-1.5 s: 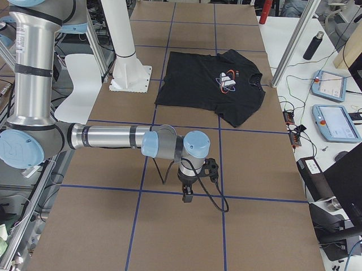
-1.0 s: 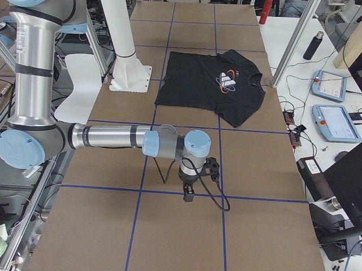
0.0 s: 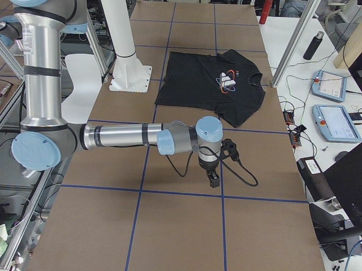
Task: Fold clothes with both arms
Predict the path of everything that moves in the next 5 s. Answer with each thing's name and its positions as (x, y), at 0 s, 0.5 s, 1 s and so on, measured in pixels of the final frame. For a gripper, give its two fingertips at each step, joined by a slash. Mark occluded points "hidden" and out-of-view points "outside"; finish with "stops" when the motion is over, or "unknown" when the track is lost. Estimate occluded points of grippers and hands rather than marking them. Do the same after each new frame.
robot's right gripper: (205, 166)/(213, 184) (221, 152)/(229, 170) (227, 127)/(234, 142) (229, 118)/(234, 131) (234, 122)/(239, 134) (233, 120)/(238, 131) (233, 121)/(237, 129) (236, 124)/(237, 127) (236, 125)/(237, 127) (238, 123)/(238, 123) (241, 108)/(241, 108)

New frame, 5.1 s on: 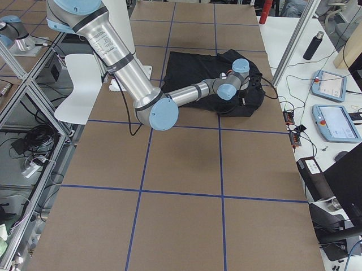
robot's left gripper: outside outside outside outside outside/(221, 0) (227, 11)/(224, 15) (231, 26)/(230, 30) (233, 40)/(233, 45) (233, 46)/(233, 51) (233, 49)/(233, 52) (232, 49)/(232, 52)
robot's right gripper: (241, 105)/(241, 106) (237, 91)/(237, 91) (237, 89)/(237, 89) (235, 88)/(236, 89) (235, 83)/(237, 91) (234, 87)/(238, 96) (231, 111)/(237, 122) (225, 128)/(232, 142) stops

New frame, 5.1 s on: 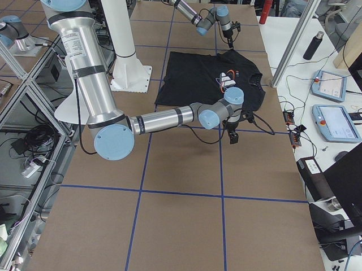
robot's left gripper: (232, 49)/(232, 52) (232, 50)/(232, 52) (232, 50)/(232, 51) (234, 49)/(234, 49) (238, 53)/(238, 53) (235, 64)/(235, 64) (235, 66)/(236, 66) (231, 58)/(233, 62) (214, 46)/(215, 50) (197, 44)/(197, 48) (179, 48)/(178, 52)
robot's right gripper: (225, 129)/(232, 143) (225, 129)/(232, 142) (226, 129)/(232, 142) (226, 128)/(232, 141) (226, 128)/(232, 141) (226, 128)/(232, 141) (226, 127)/(232, 141) (226, 118)/(230, 131) (210, 102)/(212, 116) (182, 93)/(181, 106) (162, 92)/(160, 104)

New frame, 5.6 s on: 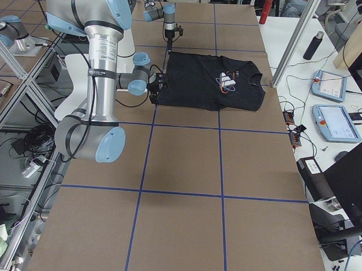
robot's right gripper: (159, 92)/(157, 104) (158, 92)/(157, 104) (158, 92)/(157, 104) (158, 92)/(157, 103) (158, 92)/(156, 104) (154, 94)/(152, 105) (155, 97)/(153, 107) (156, 100)/(155, 105) stops

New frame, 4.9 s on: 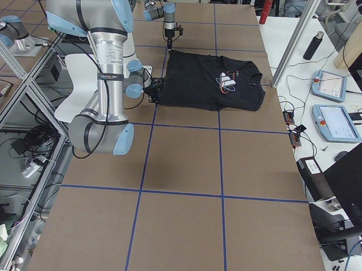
black printed t-shirt: (212, 82) (212, 82) (207, 81) (202, 80) (197, 79) (204, 79) (208, 79) (212, 79) (214, 80) stops
robot's left gripper: (170, 54)/(170, 54) (170, 54)/(170, 54) (161, 45)/(161, 45) (154, 34)/(154, 34) (170, 38)/(170, 38) (194, 33)/(194, 33) (206, 30)/(206, 30) (214, 36)/(214, 36) (219, 41)/(219, 42) (224, 50)/(224, 51) (224, 56)/(224, 56)
robot's right gripper: (159, 101)/(158, 104) (159, 100)/(159, 100) (150, 92)/(150, 92) (141, 84)/(141, 85) (156, 86)/(156, 87) (179, 86)/(179, 87) (190, 79)/(190, 80) (205, 78)/(205, 79) (222, 81)/(222, 81) (230, 93)/(230, 94) (232, 102)/(232, 102)

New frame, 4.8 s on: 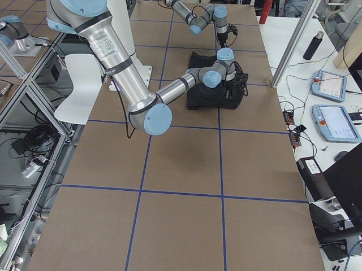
black printed t-shirt: (215, 82) (216, 82) (216, 83) (217, 83) (217, 83) (217, 83) (217, 83) (217, 83) (216, 83) (216, 82) (220, 76)
robot's left gripper: (224, 55)/(224, 55) (224, 56)/(224, 56) (227, 52)/(227, 53) (222, 42)/(220, 48) (211, 43)/(208, 47) (199, 51)/(197, 54) (197, 54)/(196, 56) (195, 56)/(194, 57) (194, 56)/(194, 57) (194, 55)/(194, 55) (207, 48)/(207, 48)
robot's right gripper: (231, 100)/(231, 100) (232, 102)/(231, 103) (232, 99)/(231, 104) (231, 91)/(229, 103) (226, 94)/(225, 105) (224, 93)/(224, 105) (224, 92)/(223, 104) stops

